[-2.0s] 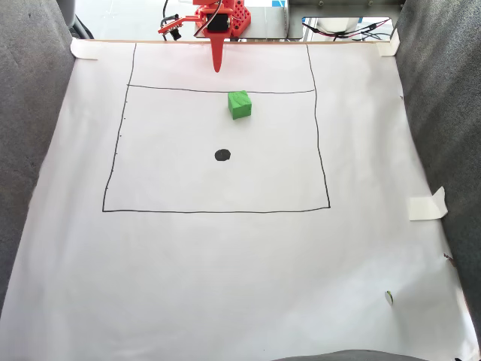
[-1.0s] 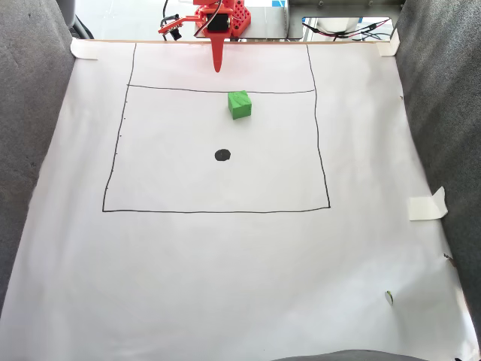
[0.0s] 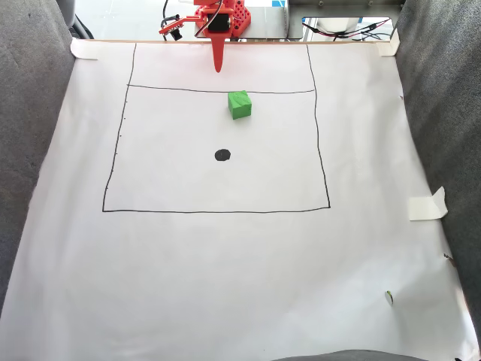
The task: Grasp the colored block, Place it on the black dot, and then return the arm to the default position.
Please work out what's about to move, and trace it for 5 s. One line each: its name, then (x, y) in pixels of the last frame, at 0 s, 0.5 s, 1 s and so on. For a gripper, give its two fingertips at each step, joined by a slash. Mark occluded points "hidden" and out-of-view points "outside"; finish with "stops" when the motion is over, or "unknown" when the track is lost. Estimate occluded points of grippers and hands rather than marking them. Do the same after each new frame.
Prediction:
green block: (240, 105) (240, 105) (240, 105) (240, 105) (240, 105) (240, 105) (240, 105) (240, 105) (239, 103) (232, 103) (219, 111)
gripper: (218, 74)/(218, 74) (220, 59)/(220, 59) (226, 45)/(226, 46) (231, 64)/(231, 64) (233, 75)/(233, 77) (232, 80)/(236, 101) (228, 79)/(235, 109) (229, 81)/(236, 111) (234, 87)/(240, 109) (235, 94)/(237, 102) (223, 110)/(221, 117)

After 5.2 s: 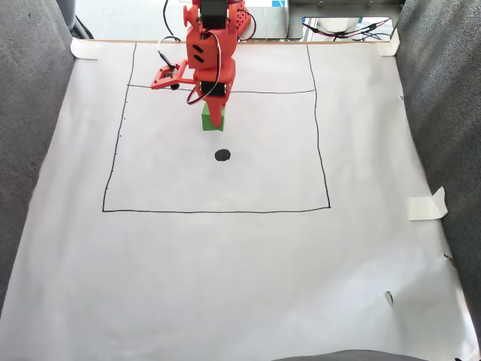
green block: (213, 117) (218, 119) (218, 127) (218, 136) (219, 144) (220, 147) stops
gripper: (221, 117)/(218, 123) (228, 117)/(224, 124) (226, 120)/(222, 128) (226, 137)/(222, 144) (227, 143)/(224, 151) (228, 148)/(225, 155) (229, 148)/(226, 156) (231, 146)/(226, 157) (233, 142)/(223, 166) (232, 120)/(225, 139) (223, 82)/(223, 82)

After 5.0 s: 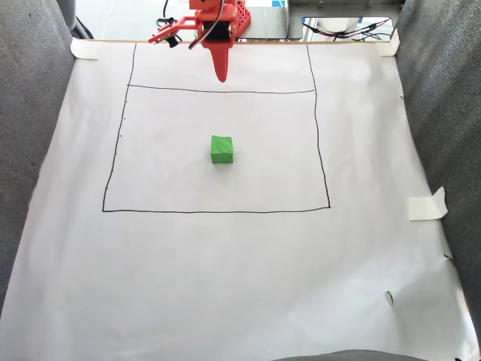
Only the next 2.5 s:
gripper: (223, 82)/(223, 82) (222, 56)/(222, 56) (208, 55)/(208, 55) (212, 75)/(212, 75) (219, 75)/(219, 75) (219, 74)/(219, 74)

